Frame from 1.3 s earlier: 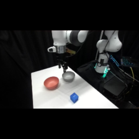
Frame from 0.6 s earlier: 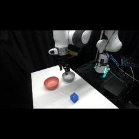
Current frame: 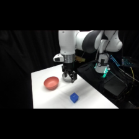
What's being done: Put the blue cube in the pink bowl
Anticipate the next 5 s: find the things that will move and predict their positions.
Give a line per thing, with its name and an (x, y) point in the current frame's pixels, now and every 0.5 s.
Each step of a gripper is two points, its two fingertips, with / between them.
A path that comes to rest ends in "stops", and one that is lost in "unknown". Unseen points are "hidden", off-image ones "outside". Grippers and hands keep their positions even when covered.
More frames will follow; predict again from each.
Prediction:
blue cube: (74, 98) (74, 98) (74, 98) (74, 98) (74, 98) (74, 98) (74, 98) (75, 97) (74, 93) (70, 86) (64, 77)
black robot gripper: (66, 77)/(73, 83) (67, 81)/(74, 88) (69, 86)/(75, 93) (70, 89)/(76, 97) (71, 92)/(77, 99) (72, 93)/(78, 101) (73, 95)/(78, 101) (74, 95)/(78, 100) (73, 92)/(77, 96) (69, 84)/(73, 88) (63, 76)/(66, 79)

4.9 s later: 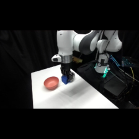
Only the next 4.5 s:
blue cube: (66, 79) (58, 71) (52, 67) (49, 69) (49, 74) (51, 78) (51, 79) (52, 80) (52, 81) (53, 82)
black robot gripper: (65, 78)/(68, 81) (57, 70)/(60, 72) (52, 67)/(55, 69) (48, 68)/(51, 71) (49, 73)/(50, 76) (50, 77)/(52, 80) (50, 77)/(52, 80) (48, 72)/(50, 76) (47, 68)/(48, 72) (45, 64)/(47, 69)

